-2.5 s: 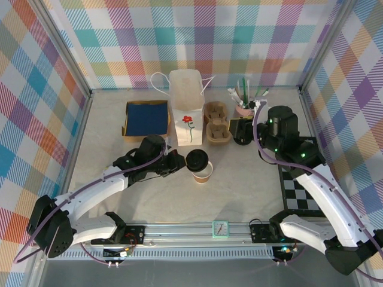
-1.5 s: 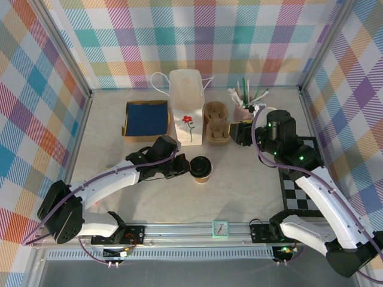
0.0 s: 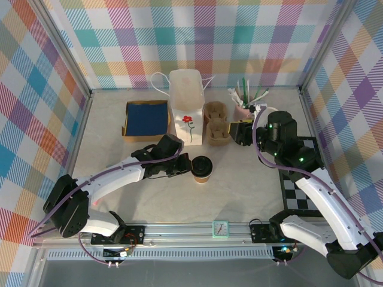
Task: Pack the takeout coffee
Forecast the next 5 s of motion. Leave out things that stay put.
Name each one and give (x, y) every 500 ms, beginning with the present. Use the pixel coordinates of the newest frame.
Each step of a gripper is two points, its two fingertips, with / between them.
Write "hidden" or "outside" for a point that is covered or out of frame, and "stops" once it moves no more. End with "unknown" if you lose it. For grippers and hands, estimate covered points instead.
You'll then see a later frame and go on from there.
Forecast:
robot's right gripper: (230, 124)/(238, 122) (230, 124)/(238, 122) (230, 124)/(238, 122) (230, 124)/(238, 122) (230, 124)/(238, 123) (230, 125)/(239, 123) (229, 126)/(239, 124) (228, 126)/(238, 124) (226, 127)/(238, 125) (223, 135)/(235, 133) (217, 152)/(229, 150)

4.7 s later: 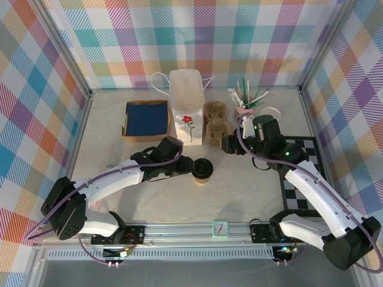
black cup lid: (202, 169) (202, 169) (204, 168) (205, 167) (206, 166) (205, 166) (206, 164) (207, 163) (208, 161) (209, 159) (210, 157)
brown paper coffee cup: (202, 172) (202, 172) (203, 172) (204, 171) (205, 170) (205, 169) (206, 168) (207, 166) (208, 164) (209, 162) (210, 161)
robot's left gripper: (185, 168)/(192, 167) (185, 169)/(193, 167) (188, 170)/(196, 169) (190, 169)/(197, 168) (192, 168)/(199, 167) (193, 168)/(200, 167) (195, 168)/(201, 167) (196, 167)/(202, 165) (197, 165)/(203, 163) (199, 163)/(204, 162) (200, 161)/(205, 159)
robot's right gripper: (222, 141)/(234, 139) (214, 156)/(226, 155) (209, 165)/(220, 163) (209, 168)/(219, 167) (211, 167)/(217, 166) (211, 166)/(216, 166) (211, 165)/(217, 165) (212, 163)/(218, 162) (213, 161)/(220, 161) (213, 160)/(221, 160) (214, 158)/(222, 158)

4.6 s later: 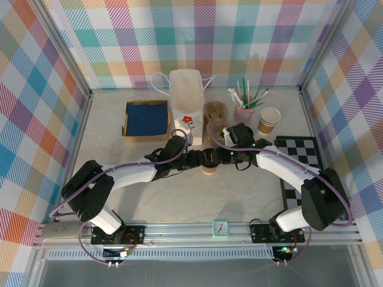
black cup lid: (209, 158) (210, 157) (214, 156) (217, 155) (217, 155) (216, 156) (216, 155) (214, 154) (214, 154) (214, 153) (218, 151)
brown paper coffee cup: (209, 162) (210, 161) (214, 159) (216, 158) (216, 159) (216, 159) (216, 158) (214, 158) (214, 158) (214, 157) (217, 155)
robot's left gripper: (199, 163)/(204, 161) (200, 161)/(205, 159) (203, 157)/(209, 155) (206, 155)/(212, 154) (204, 156)/(211, 155) (202, 157)/(210, 156) (203, 156)/(211, 154) (202, 156)/(212, 154) (201, 154)/(210, 153) (199, 154)/(207, 152) (204, 151)/(210, 149)
robot's right gripper: (214, 159)/(221, 159) (215, 158)/(223, 158) (219, 155)/(228, 156) (223, 156)/(233, 156) (228, 156)/(238, 157) (227, 152)/(237, 153) (226, 152)/(236, 153) (224, 152)/(234, 153) (221, 153)/(231, 154) stops

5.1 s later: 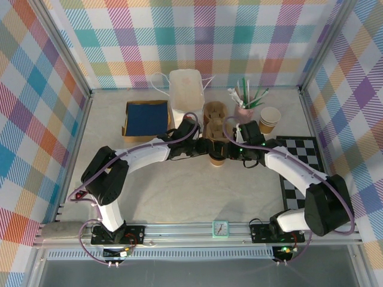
black cup lid: (218, 151) (229, 151) (235, 150) stops
brown paper coffee cup: (218, 155) (228, 155) (235, 154) stops
robot's left gripper: (206, 150)/(212, 149) (217, 151)/(223, 149) (224, 149)/(230, 148) (224, 150)/(232, 149) (223, 148)/(232, 147) (216, 130)/(227, 130) (175, 108)/(191, 109) (138, 115)/(148, 106) (132, 118)/(140, 109) (134, 123)/(141, 113) (133, 124)/(141, 114)
robot's right gripper: (225, 152)/(231, 153) (241, 154)/(248, 155) (245, 154)/(253, 156) (247, 153)/(256, 155) (245, 147)/(256, 149) (241, 143)/(253, 144) (233, 138)/(245, 138) (216, 143)/(227, 135) (211, 145)/(216, 134) (210, 145)/(213, 137) (210, 142)/(212, 137)

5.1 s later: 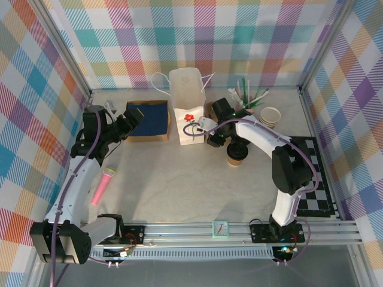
robot's left gripper: (133, 124)/(141, 115) (133, 124)/(140, 115) (133, 124)/(140, 115) (133, 124)/(140, 115) (132, 124)/(140, 115) (132, 125)/(140, 116) (131, 125)/(139, 116) (131, 129)/(140, 120) (131, 130)/(141, 123) stops
robot's right gripper: (210, 143)/(212, 137) (209, 143)/(210, 140) (209, 141)/(210, 140) (210, 128)/(210, 128) (208, 130)/(208, 129) (208, 144)/(209, 141) (213, 136)/(218, 125) (213, 136)/(215, 124) (211, 133)/(213, 122) stops

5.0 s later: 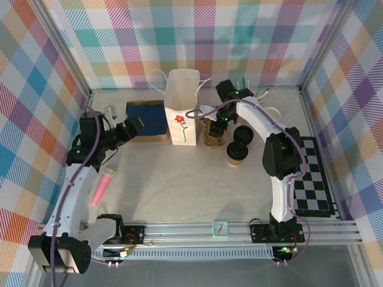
white paper bag with rose: (182, 107) (182, 107) (181, 108) (181, 108) (181, 108) (181, 108) (181, 108) (182, 117) (184, 131) (188, 143) (189, 146)
brown pulp cup carrier: (214, 127) (214, 127) (214, 127) (213, 127) (216, 130) (219, 134) (219, 135) (221, 136) (224, 137) (229, 135) (232, 130)
robot's left gripper: (131, 130)/(141, 123) (131, 130)/(141, 123) (131, 130)/(141, 123) (131, 130)/(141, 123) (139, 117)/(150, 111) (153, 105)/(165, 100) (160, 107)/(168, 105) (166, 109)/(169, 108) (165, 123)/(167, 122) (171, 145)/(174, 144) (164, 152)/(176, 147)
robot's right gripper: (210, 134)/(211, 123) (210, 134)/(211, 122) (210, 134)/(211, 126) (208, 132)/(209, 125) (214, 136)/(215, 128) (218, 139)/(220, 131) (217, 141)/(219, 134) (217, 140)/(219, 133) (220, 140)/(221, 133) (224, 138)/(226, 132) (229, 131)/(231, 125)

